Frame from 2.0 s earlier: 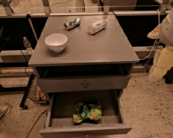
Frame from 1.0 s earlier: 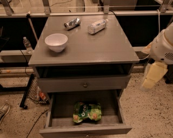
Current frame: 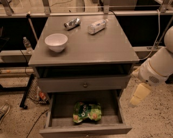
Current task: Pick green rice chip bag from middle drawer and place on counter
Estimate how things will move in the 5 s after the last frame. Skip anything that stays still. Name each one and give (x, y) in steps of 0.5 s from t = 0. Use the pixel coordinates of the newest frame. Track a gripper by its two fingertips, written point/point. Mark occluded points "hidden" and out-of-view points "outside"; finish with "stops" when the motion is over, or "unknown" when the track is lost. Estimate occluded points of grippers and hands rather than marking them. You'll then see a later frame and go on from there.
robot gripper: (132, 73)/(131, 106) (129, 78)/(126, 108) (125, 81)/(120, 108) (123, 82)/(117, 109) (122, 87)/(116, 113) (120, 91)/(114, 117) (115, 95)/(109, 119) (114, 95)/(109, 119) (111, 96)/(106, 120) (109, 97)/(104, 120) (106, 98)/(101, 120)

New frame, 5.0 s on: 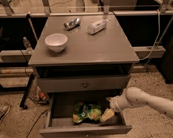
green rice chip bag: (87, 112) (87, 112) (87, 112) (87, 112) (87, 112) (86, 112) (88, 111) (92, 108) (96, 106) (97, 108) (99, 109)
robot gripper: (106, 98)/(101, 120) (103, 98)/(99, 119) (100, 98)/(96, 119) (98, 99)/(95, 118) (96, 101)/(93, 117) (96, 103)/(93, 115) (97, 104)/(94, 111) (102, 102)/(99, 110) (106, 101)/(104, 109) (107, 101)/(105, 110) (109, 102)/(108, 112)

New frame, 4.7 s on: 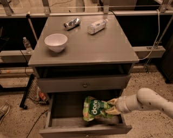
green rice chip bag: (97, 109) (100, 109) (102, 106) (104, 102) (107, 97) (109, 92) (110, 89) (113, 83) (115, 79) (116, 79) (120, 78)
robot gripper: (108, 102)/(106, 111) (110, 102)/(109, 112) (112, 99)/(111, 110) (115, 95)/(114, 106) (117, 90)/(117, 100) (119, 86)/(119, 96) (121, 82)/(121, 93) (124, 76)/(124, 87) (126, 72)/(125, 84) (128, 71)/(127, 83) (132, 70)/(131, 82)

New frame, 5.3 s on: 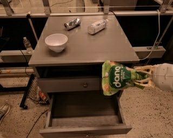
green rice chip bag: (122, 78) (122, 74) (118, 67) (113, 61) (112, 57) (110, 51) (108, 46) (105, 42) (102, 40) (101, 40) (101, 40)
robot gripper: (135, 69)/(134, 82) (135, 65)/(134, 78) (130, 57)/(130, 69) (126, 50)/(126, 62) (124, 47)/(125, 58) (122, 39)/(123, 51) (120, 33)/(121, 45) (116, 31)/(117, 42) (113, 30)/(114, 41) (111, 29)/(111, 41) (110, 27)/(109, 43)

